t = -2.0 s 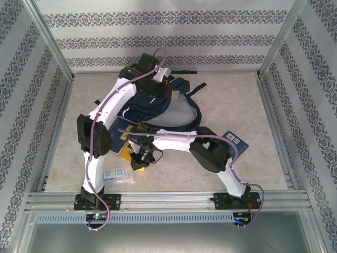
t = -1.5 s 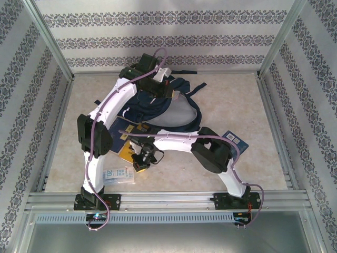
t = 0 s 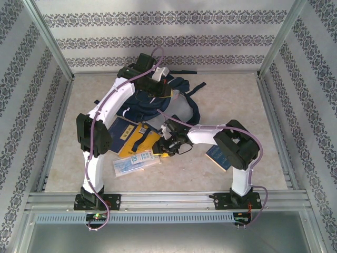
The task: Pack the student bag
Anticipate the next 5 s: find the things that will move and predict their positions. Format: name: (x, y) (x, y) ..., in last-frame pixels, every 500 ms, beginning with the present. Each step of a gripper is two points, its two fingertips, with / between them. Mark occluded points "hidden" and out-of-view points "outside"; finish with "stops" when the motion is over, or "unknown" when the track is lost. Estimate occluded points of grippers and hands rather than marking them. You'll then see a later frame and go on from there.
navy backpack: (155, 102) (154, 102) (153, 101) (152, 101) (152, 101) (151, 101) (150, 100) stops
clear plastic stationery pouch: (136, 163) (139, 161) (156, 147) (167, 126) (160, 115) (154, 105) (150, 98) (151, 98) hidden hidden hidden
blue book with white barcodes: (227, 151) (227, 151) (227, 151) (227, 151) (227, 151) (227, 151) (227, 151) (227, 151) (227, 151) (224, 149) (217, 147)
robot's left gripper: (171, 95)/(171, 95) (169, 94)/(169, 94) (168, 93)/(168, 93) (164, 88)/(165, 88) (165, 88)/(165, 88) (165, 88)/(165, 88) (163, 86)/(163, 86) (159, 82)/(160, 82) (164, 88)/(165, 88) (177, 108)/(186, 109) (188, 127)/(197, 128)
robot's right gripper: (153, 154)/(159, 156) (151, 154)/(151, 154) (166, 143)/(166, 143) (201, 122)/(201, 122) (194, 112)/(194, 113) (178, 103)/(178, 104) (152, 90)/(155, 97) (160, 90)/(169, 97) (208, 113)/(219, 120) (230, 142)/(240, 153) (213, 136)/(221, 143)

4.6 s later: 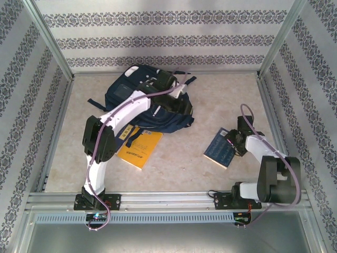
blue book with white barcodes: (223, 148) (214, 147) (206, 145) (202, 139) (201, 132) (197, 124) (189, 114) (182, 105) (180, 95) (185, 96) (192, 108)
robot's left gripper: (181, 111)/(190, 112) (186, 129)/(195, 130) (190, 141)/(198, 141) (191, 140)/(197, 140) (186, 140)/(194, 140) (174, 122)/(183, 120) (185, 119)/(186, 118) (175, 109)/(176, 109) (172, 97)/(173, 97) (171, 97)/(172, 96) (152, 87)/(162, 85)
robot's right gripper: (228, 139)/(238, 149) (213, 137)/(221, 145) (208, 143)/(215, 148) (206, 140)/(211, 143) (208, 138)/(209, 139) (202, 126)/(202, 126) (197, 121)/(198, 122) (196, 123)/(204, 129) (181, 113)/(183, 118) (180, 101)/(180, 101) (202, 121)/(203, 121)

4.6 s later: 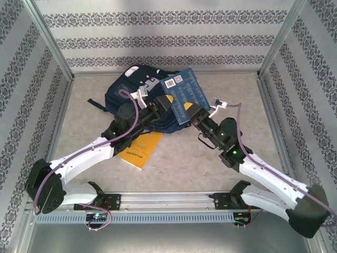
blue book with white barcodes: (185, 96) (193, 110) (201, 123) (204, 128) (203, 116) (190, 103) (181, 97) (181, 97) (182, 103) (169, 110) (150, 95)
robot's left gripper: (168, 101)/(172, 98) (159, 86)/(169, 86) (162, 100)/(170, 100) (168, 106)/(169, 106) (164, 93)/(164, 93) (160, 92)/(165, 91) (162, 97)/(174, 101) (167, 97)/(171, 100) (163, 93)/(164, 93) (161, 89)/(161, 89) (164, 90)/(164, 90)
robot's right gripper: (186, 104)/(186, 105) (204, 127)/(205, 127) (206, 132)/(207, 133) (205, 134)/(206, 135) (206, 122)/(207, 123) (190, 101)/(190, 102) (181, 98)/(181, 100) (181, 98)/(181, 100) (186, 107)/(187, 108) (170, 111)/(171, 112) (148, 93)/(150, 96)

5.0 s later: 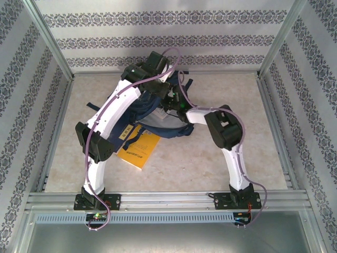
yellow book: (140, 146) (140, 146) (140, 146) (140, 146) (147, 148) (163, 153) (161, 155) (156, 154) (160, 154) (168, 155) (170, 149)
robot's left gripper: (163, 90)/(164, 90) (162, 85)/(162, 85) (164, 91)/(173, 93) (132, 137)/(145, 136) (135, 150)/(149, 150) (161, 163)/(172, 167) (141, 162)/(152, 161) (142, 163)/(149, 161) (144, 162)/(149, 161) (142, 160)/(152, 158) (148, 148)/(159, 144)
robot's right gripper: (151, 96)/(152, 98) (153, 93)/(160, 101) (187, 109)/(198, 114) (188, 127)/(202, 129) (186, 134)/(199, 135) (181, 141)/(193, 140) (170, 150)/(177, 151) (166, 153)/(170, 153) (162, 153)/(164, 154) (169, 159)/(170, 159) (176, 145)/(176, 145)

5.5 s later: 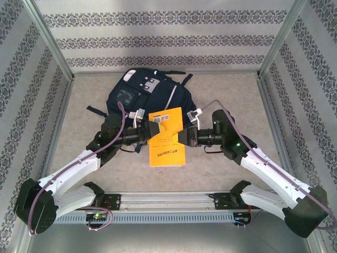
yellow book: (167, 138) (162, 124) (157, 111) (153, 99) (156, 98) (185, 96) (198, 106) (207, 119) (216, 131) (215, 132) (213, 126)
robot's left gripper: (160, 135)/(165, 129) (162, 130)/(163, 130) (155, 122)/(155, 121) (147, 99)/(147, 97) (151, 99)/(151, 97) (153, 100)/(157, 94) (168, 86)/(178, 85) (166, 96)/(175, 96) (172, 100)/(176, 100) (173, 105)/(173, 105) (166, 87)/(167, 87)
robot's right gripper: (172, 138)/(173, 139) (175, 135)/(176, 135) (183, 123)/(191, 127) (169, 113)/(172, 122) (165, 105)/(166, 109) (176, 104)/(176, 105) (221, 122)/(222, 123) (222, 133)/(223, 134) (219, 134)/(221, 135) (219, 134)/(221, 135) (217, 131)/(219, 132)

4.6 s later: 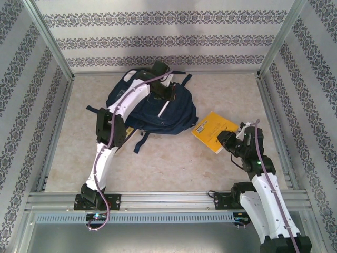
navy backpack: (151, 102) (155, 108) (162, 123) (162, 122) (162, 122) (162, 122) (162, 119) (162, 118) stops
yellow book: (215, 132) (213, 124) (207, 121) (206, 120) (206, 121) (206, 122) (196, 133) (183, 126) (171, 119) (161, 112) hidden
navy book with yellow title label: (117, 136) (117, 140) (115, 145) (115, 145) (115, 145) (115, 145) (115, 145) (115, 145) (115, 145) (115, 145) (116, 147)
robot's left gripper: (172, 99)/(172, 99) (168, 94)/(168, 94) (173, 106)/(181, 109) (181, 114)/(191, 123) (184, 117)/(193, 126) (190, 122)/(190, 122) (182, 104)/(182, 104) (182, 101)/(182, 102) (181, 98)/(181, 98) (179, 94)/(179, 94) (176, 101)/(185, 103)
robot's right gripper: (218, 134)/(220, 136) (216, 126)/(218, 127) (207, 122)/(208, 124) (205, 120)/(206, 122) (205, 122)/(205, 124) (205, 123)/(205, 125) (201, 134)/(202, 136) (187, 130)/(189, 131) (156, 106)/(160, 113) (166, 109)/(176, 116) (202, 121)/(215, 128)

